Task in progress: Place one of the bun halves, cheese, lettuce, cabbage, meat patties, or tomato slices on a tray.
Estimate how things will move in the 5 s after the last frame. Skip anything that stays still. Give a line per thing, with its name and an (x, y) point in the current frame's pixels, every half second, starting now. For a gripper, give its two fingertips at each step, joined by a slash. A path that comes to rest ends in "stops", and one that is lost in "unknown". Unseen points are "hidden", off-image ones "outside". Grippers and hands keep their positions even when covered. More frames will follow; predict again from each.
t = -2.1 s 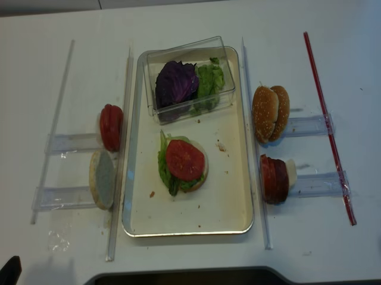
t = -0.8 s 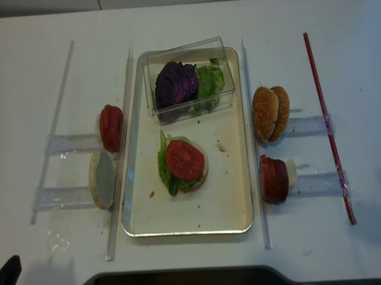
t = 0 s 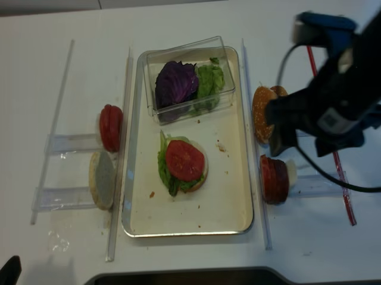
round pink meat slice: (268, 178) (268, 178) (268, 178) (268, 178) (267, 178) (266, 178) (265, 178) (267, 178) (268, 178) (267, 174) (256, 161)
right gripper: (273, 155)/(320, 156) (238, 173)/(280, 168) (236, 174)/(273, 170) (241, 173)/(273, 171) (247, 174)/(271, 172) (253, 176)/(269, 174) (258, 177)/(268, 176) (260, 176)/(269, 175) (261, 177)/(270, 175) (260, 173)/(269, 172) (251, 161)/(260, 159)

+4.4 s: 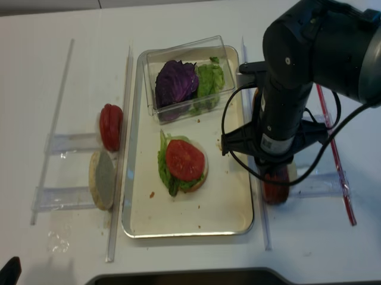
round pink meat slice: (270, 178) (259, 165) (249, 152) (212, 140) (180, 138) (175, 143) (178, 146) (179, 153) (180, 155) (182, 156) (185, 156)
right gripper: (263, 177)/(271, 176) (254, 164)/(262, 163) (245, 151)/(253, 150) (210, 138)/(218, 139) (181, 136)/(189, 140) (177, 140)/(186, 143) (181, 143)/(189, 147) (183, 150)/(190, 154) (181, 151)/(195, 158) (182, 150)/(200, 158) (195, 144)/(214, 149)

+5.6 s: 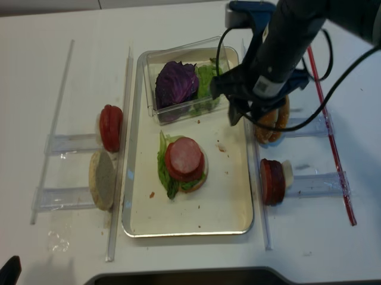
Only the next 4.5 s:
right gripper: (232, 125)/(255, 121) (267, 88)/(291, 85) (360, 69)/(380, 66) outside outside outside outside outside outside outside

